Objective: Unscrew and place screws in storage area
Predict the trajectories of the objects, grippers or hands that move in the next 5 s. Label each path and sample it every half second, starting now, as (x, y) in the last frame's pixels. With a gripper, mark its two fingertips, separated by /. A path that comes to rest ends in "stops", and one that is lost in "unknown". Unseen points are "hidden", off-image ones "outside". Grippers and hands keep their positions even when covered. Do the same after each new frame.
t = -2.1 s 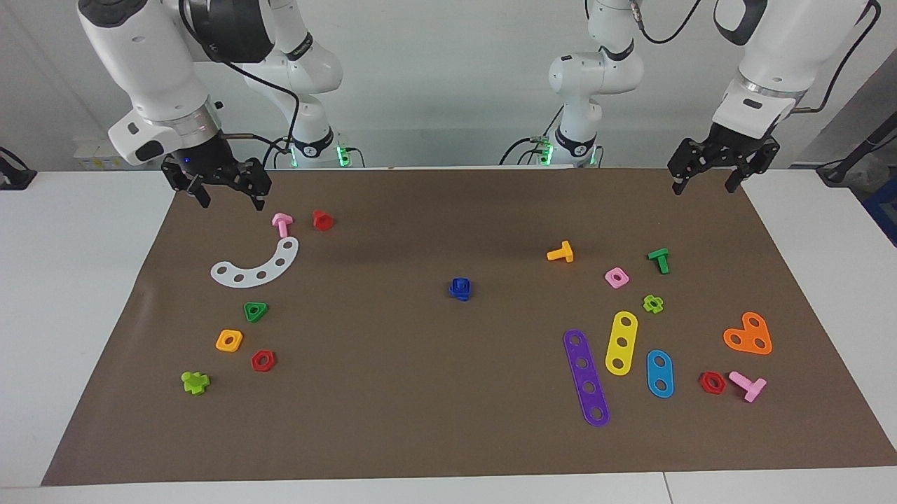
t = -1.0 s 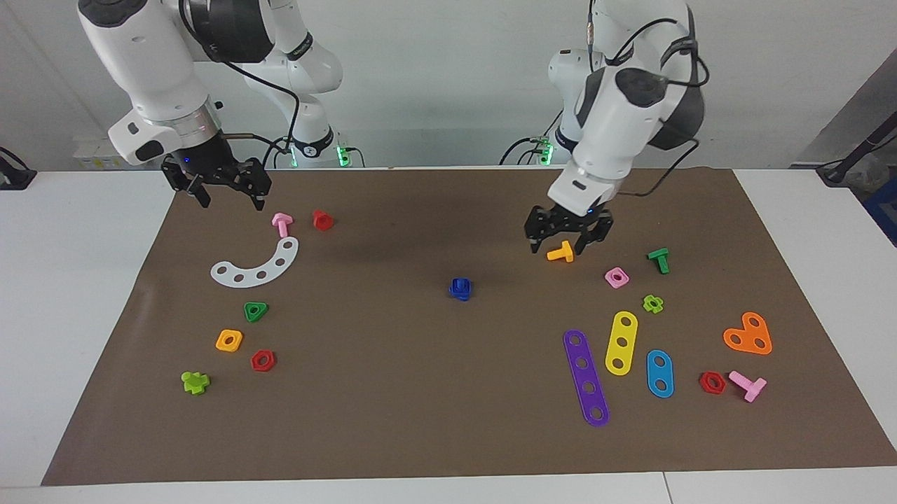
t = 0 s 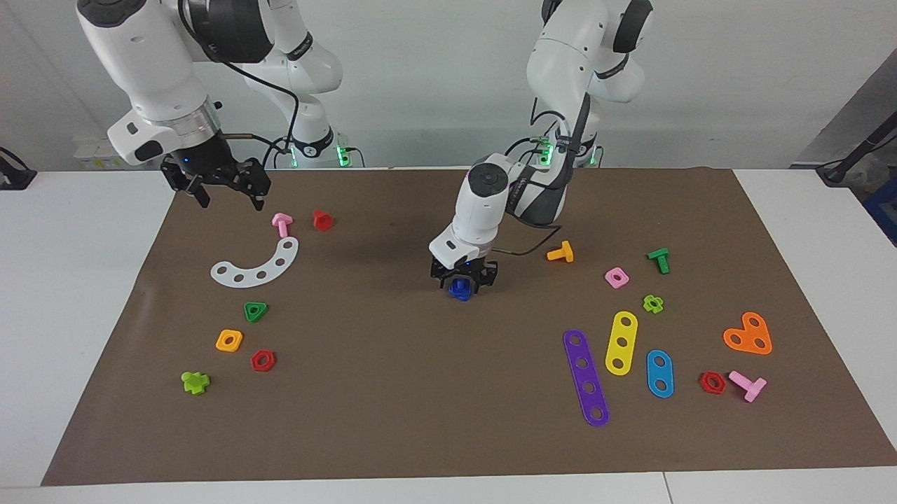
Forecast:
blue square nut: (461, 287) (461, 287) (461, 287) (465, 284) (500, 293) (559, 304) (587, 302) stops
robot's left gripper: (442, 285)/(473, 290) (448, 288)/(470, 291) (449, 289)/(473, 292) (453, 289)/(471, 292) (480, 293)/(500, 293) (576, 308)/(594, 308) (573, 299)/(606, 301) (628, 286)/(668, 283) (657, 238)/(699, 234) (688, 233)/(735, 228) (686, 209)/(734, 203)
robot's right gripper: (207, 203)/(257, 206) (208, 203)/(259, 206) (209, 203)/(259, 206) (209, 203)/(259, 206) (209, 203)/(259, 206) (263, 221)/(311, 221) (363, 249)/(405, 249) (412, 269)/(448, 269) (443, 285)/(475, 284) (454, 293)/(479, 292) (460, 290)/(468, 290)

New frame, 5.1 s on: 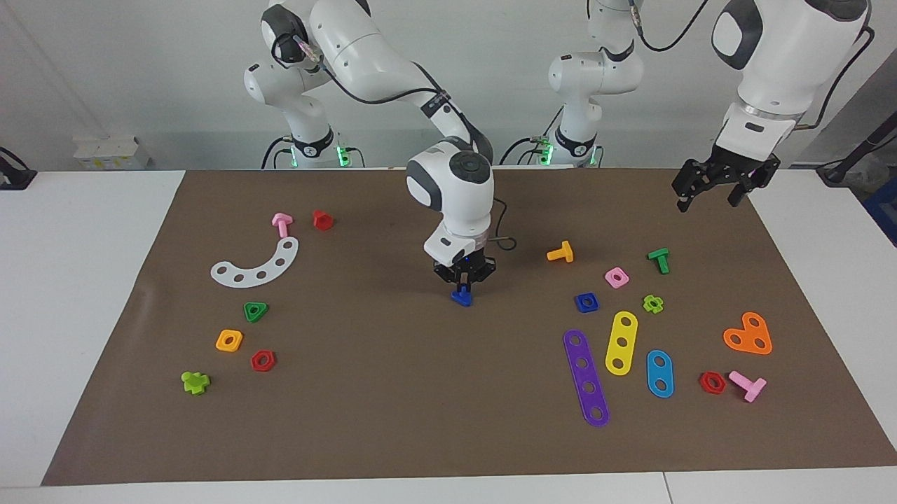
blue screw: (462, 295) (421, 296) (365, 306) (315, 316) stops
robot's left gripper: (685, 207)/(733, 202) (695, 184)/(745, 178) (688, 188)/(737, 183) (681, 191)/(729, 186) (670, 191)/(717, 187) (670, 189)/(717, 186) (679, 189)/(725, 185) stops
robot's right gripper: (459, 291)/(466, 291) (423, 292)/(431, 292) (350, 301)/(358, 300) (307, 314)/(315, 314) (299, 311)/(307, 311) (291, 303)/(316, 303) (250, 266)/(294, 268) (220, 228)/(269, 231) (207, 201)/(259, 205) (215, 202)/(266, 207) (218, 208)/(268, 212)

